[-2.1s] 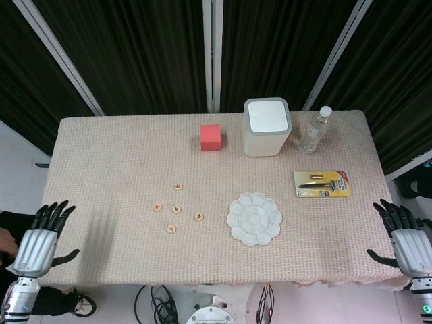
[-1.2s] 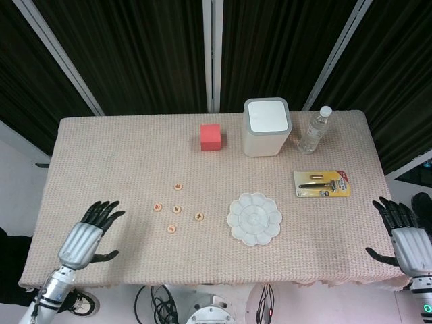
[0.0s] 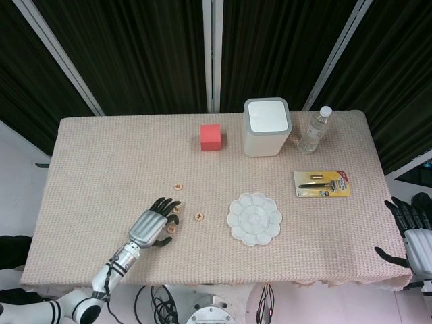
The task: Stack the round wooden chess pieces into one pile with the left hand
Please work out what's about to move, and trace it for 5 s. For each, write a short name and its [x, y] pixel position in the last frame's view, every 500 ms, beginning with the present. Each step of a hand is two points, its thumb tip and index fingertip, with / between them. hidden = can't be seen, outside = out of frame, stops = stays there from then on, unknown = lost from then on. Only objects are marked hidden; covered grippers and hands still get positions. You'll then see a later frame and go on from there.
round wooden chess piece: [171, 229] [171, 229] [171, 227] [165, 214] [160, 209] [157, 207] [157, 207] [157, 207] hidden hidden hidden
left robot hand: [171, 238]/[178, 223] [170, 234]/[175, 225] [172, 231]/[175, 223] [165, 219]/[168, 210] [160, 214]/[163, 206] [158, 211]/[161, 204] [157, 212]/[160, 204] [159, 211]/[163, 201] [171, 214]/[176, 203] stops

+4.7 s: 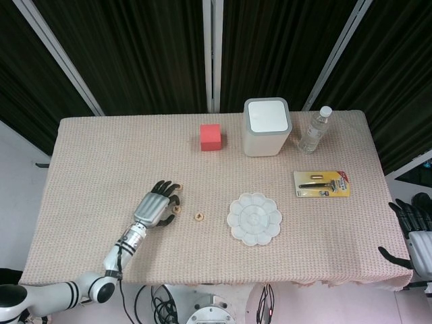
round wooden chess piece: [177, 209] [176, 210] [176, 210] [172, 206] [160, 205] stops
left robot hand: [173, 215]/[178, 205] [174, 215]/[178, 206] [175, 214]/[178, 206] [171, 210]/[173, 202] [159, 210]/[161, 201] [157, 211]/[159, 202] [156, 210]/[159, 201] [159, 211]/[163, 200] [178, 221]/[184, 209] [193, 226]/[199, 213] [197, 225]/[204, 212]

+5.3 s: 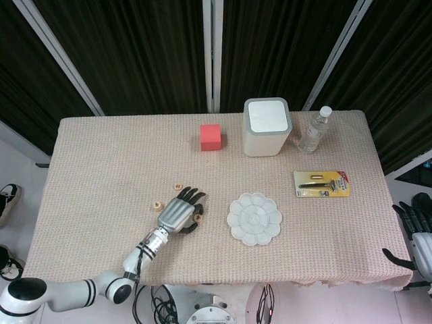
round wooden chess piece: [198, 218] [195, 218] [178, 207] [161, 203] [157, 204] [157, 204] [157, 204] hidden hidden hidden hidden
left robot hand: [196, 223]/[200, 214] [194, 223]/[198, 214] [177, 212]/[180, 203] [161, 209]/[163, 199] [157, 208]/[159, 200] [157, 209]/[160, 199] [163, 207]/[168, 194] [177, 197]/[182, 184] [177, 193]/[180, 181] stops

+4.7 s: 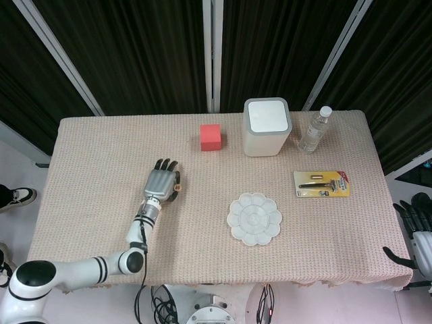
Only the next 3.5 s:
round wooden chess piece: [178, 188] [178, 187] [175, 188] [153, 203] stops
left robot hand: [177, 192]/[178, 184] [177, 191]/[178, 183] [175, 192]/[176, 184] [153, 208]/[153, 198] [153, 207]/[154, 198] [154, 206]/[155, 198] [154, 208]/[157, 197] [155, 209]/[159, 194]

